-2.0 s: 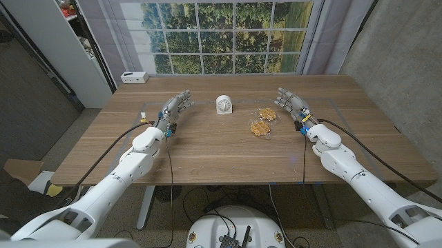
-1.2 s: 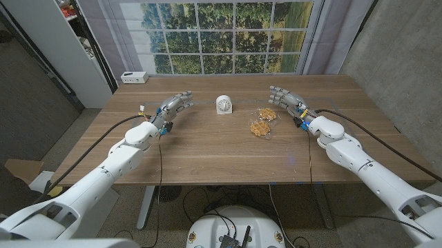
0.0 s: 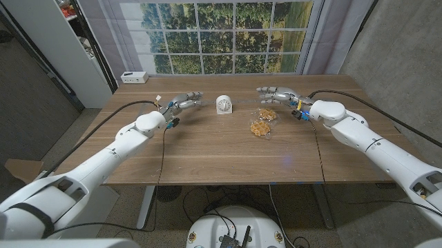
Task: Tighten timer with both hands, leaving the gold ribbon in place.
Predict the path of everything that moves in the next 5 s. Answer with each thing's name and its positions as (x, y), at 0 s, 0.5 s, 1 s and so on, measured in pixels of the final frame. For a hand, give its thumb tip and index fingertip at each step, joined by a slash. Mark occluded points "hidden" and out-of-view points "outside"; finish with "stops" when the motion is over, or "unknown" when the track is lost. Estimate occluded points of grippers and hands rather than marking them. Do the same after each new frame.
white kitchen timer: (224, 105) (224, 105) (224, 105) (225, 104) (226, 103) (227, 103) (228, 104) (233, 104) (239, 104) (243, 104) (244, 105)
left robot hand: (201, 102)/(203, 93) (207, 103)/(209, 94) (214, 104)/(212, 94) (217, 104)/(214, 96) (220, 105)/(217, 97) (221, 104)/(219, 98) (221, 104)/(220, 98) (226, 103)/(228, 96) (231, 102)/(236, 94) (235, 101)/(242, 92) (236, 101)/(243, 93)
right robot hand: (260, 102)/(256, 90) (262, 103)/(259, 90) (266, 105)/(262, 92) (268, 105)/(264, 92) (269, 106)/(266, 92) (270, 106)/(267, 92) (269, 103)/(265, 90) (265, 102)/(257, 88) (261, 101)/(249, 85) (257, 100)/(243, 84) (257, 100)/(241, 85)

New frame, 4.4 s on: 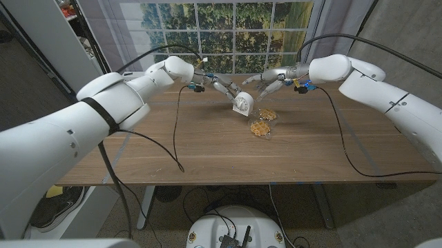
right robot hand: (258, 100)/(243, 83) (257, 100)/(241, 85) (256, 100)/(240, 87) (255, 101)/(238, 88) (255, 102)/(239, 89) (255, 102)/(236, 89) (254, 103)/(232, 89) (254, 103)/(229, 88) (254, 99)/(229, 83) (254, 95)/(230, 77) (254, 93)/(232, 74)

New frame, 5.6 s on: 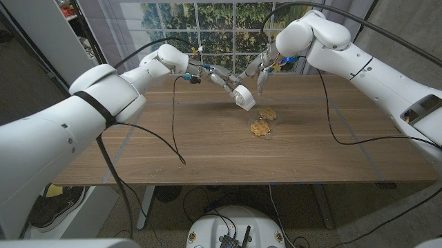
left robot hand: (233, 96)/(240, 85) (233, 95)/(240, 85) (233, 96)/(240, 85) (233, 96)/(240, 85) (233, 95)/(239, 85) (233, 93)/(239, 85) (233, 90)/(238, 85) (232, 89)/(236, 84) (228, 87)/(232, 82) (230, 87)/(235, 80) (233, 89)/(241, 80)
right robot hand: (260, 95)/(237, 81) (258, 96)/(238, 81) (255, 98)/(237, 81) (251, 100)/(236, 80) (249, 99)/(236, 81) (249, 98)/(235, 82) (249, 96)/(234, 83) (251, 95)/(235, 85) (254, 94)/(237, 87) (253, 92)/(238, 85) (251, 89)/(237, 82)

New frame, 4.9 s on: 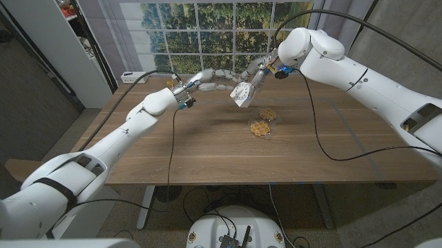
left robot hand: (233, 88)/(242, 79) (233, 91)/(238, 83) (233, 90)/(238, 81) (232, 87)/(236, 79) (231, 85)/(235, 78) (231, 86)/(234, 79) (231, 86)/(237, 81) (233, 85)/(241, 83) (235, 87)/(243, 83) (238, 84)/(245, 78) (232, 72)/(238, 64)
right robot hand: (251, 90)/(238, 83) (248, 87)/(235, 80) (246, 86)/(233, 78) (244, 84)/(233, 76) (243, 83)/(232, 75) (243, 83)/(232, 75) (243, 86)/(233, 77) (243, 90)/(235, 79) (246, 91)/(238, 80) stops

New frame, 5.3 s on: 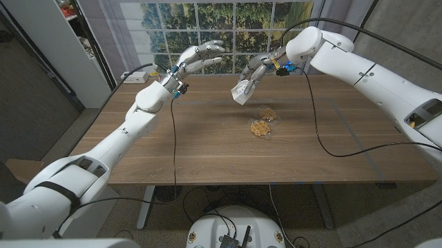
left robot hand: (222, 60)/(226, 50) (224, 72)/(227, 64) (226, 76)/(230, 69) (227, 80)/(234, 73) (228, 81)/(235, 75) (228, 81)/(235, 75) (229, 81)/(236, 75) (230, 81)/(237, 74) (230, 81)/(236, 74) (230, 83)/(236, 76) (232, 81)/(238, 73)

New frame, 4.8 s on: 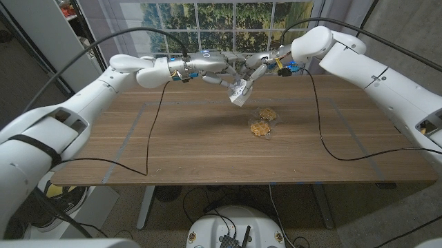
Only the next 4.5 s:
white kitchen timer: (240, 93) (242, 90) (243, 86) (243, 86) (243, 87) (240, 86) (237, 85) stops
left robot hand: (232, 86)/(240, 81) (231, 73)/(237, 61) (230, 59)/(233, 42) (221, 57)/(223, 43) (210, 58)/(212, 50) (214, 67)/(216, 59) (223, 77)/(225, 69) (226, 81)/(229, 73) stops
right robot hand: (245, 91)/(240, 78) (247, 88)/(241, 75) (248, 85)/(242, 72) (248, 85)/(241, 73) (247, 87)/(239, 74) (245, 86)/(236, 73) (242, 84)/(233, 71) stops

